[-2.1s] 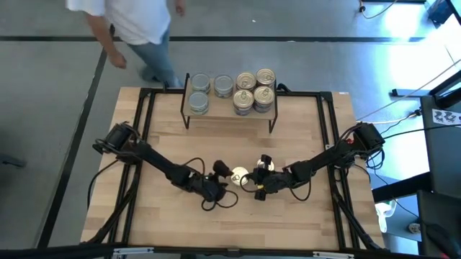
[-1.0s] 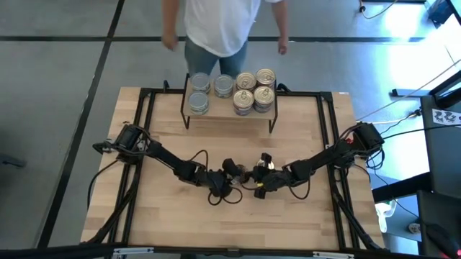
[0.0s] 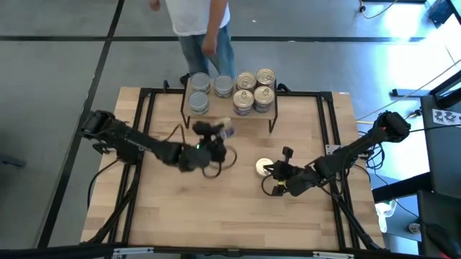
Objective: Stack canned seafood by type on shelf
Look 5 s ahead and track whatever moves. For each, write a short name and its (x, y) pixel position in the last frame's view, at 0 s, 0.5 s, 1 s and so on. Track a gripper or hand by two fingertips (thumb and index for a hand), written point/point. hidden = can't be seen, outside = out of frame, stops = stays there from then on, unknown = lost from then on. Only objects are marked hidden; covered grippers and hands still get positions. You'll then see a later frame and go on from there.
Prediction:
short pull-tab seafood can: (225, 129) (224, 122) (224, 115) (223, 108) stops
short pull-tab seafood can: (265, 167) (265, 167) (265, 167) (265, 167) (265, 167) (265, 167) (265, 167) (269, 167) (270, 167) (268, 168) (266, 178)
hand on the right: (203, 51)/(208, 57) (205, 50)/(210, 56) (207, 50)/(212, 55) (209, 49)/(214, 54) (218, 46)/(223, 51) (218, 47)/(223, 52) (216, 48)/(221, 53) (217, 48)/(222, 53) (217, 47)/(222, 53) (216, 48)/(221, 53) (219, 45)/(224, 50)
robot's left gripper: (224, 127)/(227, 134) (224, 110)/(226, 118) (222, 102)/(224, 111) (225, 106)/(229, 119) (223, 101)/(227, 114) (235, 146)/(237, 161) (242, 158)/(244, 171) (251, 162)/(248, 174) (259, 161)/(256, 172) (264, 159)/(259, 169) (263, 168)/(257, 178)
robot's right gripper: (264, 168)/(264, 167) (265, 166)/(265, 166) (265, 166)/(265, 165) (265, 166)/(265, 165) (265, 166)/(265, 165) (269, 170)/(269, 170) (273, 166)/(273, 166) (275, 166)/(275, 165) (274, 167)/(275, 166) (273, 167)/(274, 166) (270, 167)/(270, 167)

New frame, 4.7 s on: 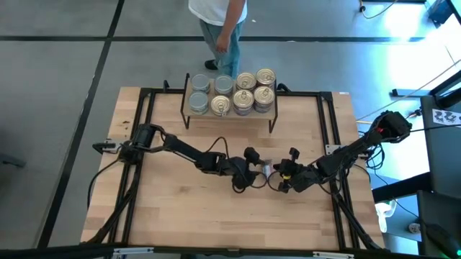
short pull-tab seafood can: (267, 169) (265, 183) (268, 197) (270, 203) (270, 203) (270, 204) (265, 201) stops
hand on the left: outside (189, 1)/(187, 3) (196, 1)/(193, 3) (206, 4)/(203, 7) (216, 10)/(214, 14) (227, 15)/(224, 20) (228, 15)/(225, 20) stops
hand on the right: (215, 49)/(220, 54) (221, 42)/(226, 47) (233, 44)/(237, 49) (246, 52)/(251, 58) (260, 63)/(265, 68) (275, 73)/(278, 79) (269, 72)/(273, 79) (271, 72)/(275, 78) stops
robot's left gripper: (264, 162)/(259, 172) (259, 171)/(253, 181) (254, 172)/(250, 184) (255, 194)/(251, 207) (255, 204)/(254, 218) (262, 203)/(262, 217) (263, 200)/(264, 214) (243, 195)/(246, 208) (259, 197)/(260, 211) (257, 195)/(257, 201) (253, 198)/(254, 201)
robot's right gripper: (272, 167)/(272, 166) (267, 169)/(267, 169) (274, 175)/(274, 175) (281, 211)/(281, 210) (279, 206)/(279, 205) (277, 204)/(277, 203) (269, 199)/(269, 198) (266, 194)/(266, 193) (277, 198)/(277, 198) (279, 199)/(279, 198) (279, 203)/(279, 201)

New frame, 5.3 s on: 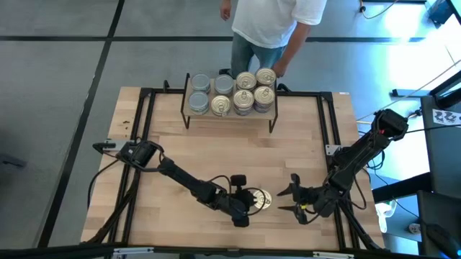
short pull-tab seafood can: (262, 199) (262, 199) (261, 199) (260, 198) (257, 198) (256, 198) (255, 197) (255, 197) (255, 196) (253, 193) (252, 190)
hand on the right: (272, 73)/(276, 78) (271, 72)/(276, 78) (271, 72)/(276, 78) (271, 71)/(275, 77) (270, 71)/(275, 76) (270, 71)/(275, 77) (250, 68)/(255, 74) (225, 63)/(230, 69) (174, 27)/(178, 33) (146, 21)/(145, 28) (102, 6)/(100, 11)
robot's left gripper: (253, 199)/(253, 202) (253, 198)/(253, 201) (253, 199)/(253, 202) (253, 199)/(253, 202) (251, 199)/(252, 202) (251, 195)/(251, 198) (245, 194)/(246, 195) stops
robot's right gripper: (278, 208)/(277, 197) (274, 208)/(271, 194) (273, 206)/(269, 197) (271, 201)/(266, 194) (270, 203)/(267, 194) (272, 208)/(270, 196) (272, 208)/(270, 196) (271, 210)/(269, 198) (270, 212)/(267, 201) (262, 202)/(259, 193) (262, 196)/(258, 190)

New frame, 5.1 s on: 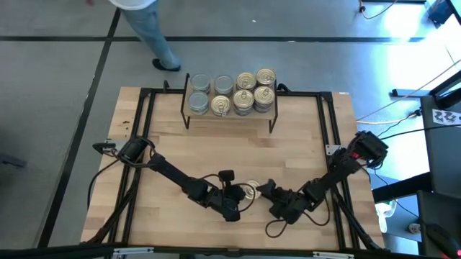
short pull-tab seafood can: (251, 190) (249, 186) (246, 184) (244, 184) (244, 186) (244, 186) (241, 187) stops
hand on the right: (92, 2)/(90, 6) (72, 3)/(71, 9) outside outside outside outside outside outside outside outside outside
robot's left gripper: (242, 192)/(243, 193) (242, 191)/(242, 192) (243, 191)/(243, 192) (242, 191)/(242, 192) (235, 184)/(235, 185) (237, 186)/(237, 186) (233, 186)/(233, 186) stops
robot's right gripper: (261, 194)/(256, 188) (258, 189)/(253, 183) (254, 187)/(251, 183) (255, 177)/(256, 171) (258, 189)/(258, 182) (258, 187)/(258, 181) (257, 188)/(258, 181) (258, 193)/(256, 177) (253, 192)/(248, 177) (251, 192)/(244, 182) (247, 194)/(239, 183)

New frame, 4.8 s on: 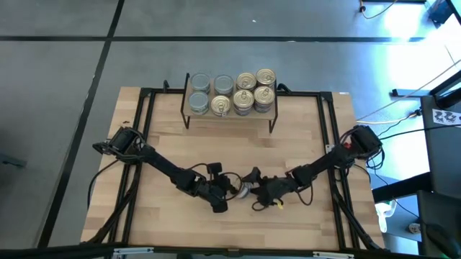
short pull-tab seafood can: (241, 189) (242, 190) (242, 182) (233, 141) (219, 107) (217, 102) (218, 102) (220, 100) stops
robot's left gripper: (232, 186)/(232, 186) (232, 186)/(233, 186) (227, 184)/(227, 184) (195, 166)/(195, 167) (185, 171)/(185, 171) stops
robot's right gripper: (248, 191)/(241, 181) (244, 194)/(238, 185) (244, 184)/(242, 176) (237, 142)/(239, 134) (221, 107)/(223, 99) (222, 101)/(223, 94) (222, 105)/(225, 91) (222, 109)/(226, 94) (224, 105)/(229, 90) (223, 106)/(228, 90) (223, 110)/(228, 95)

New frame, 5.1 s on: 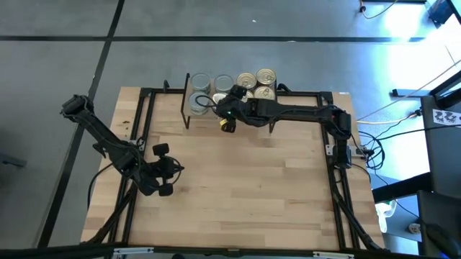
robot's right gripper: (222, 112)/(227, 96) (222, 112)/(227, 96) (223, 115)/(228, 99) (223, 115)/(228, 99) (226, 111)/(230, 95) (228, 131)/(230, 113) (237, 163)/(238, 146) (255, 170)/(255, 167) (272, 166)/(272, 166) (285, 164)/(285, 164) (291, 166)/(291, 165)

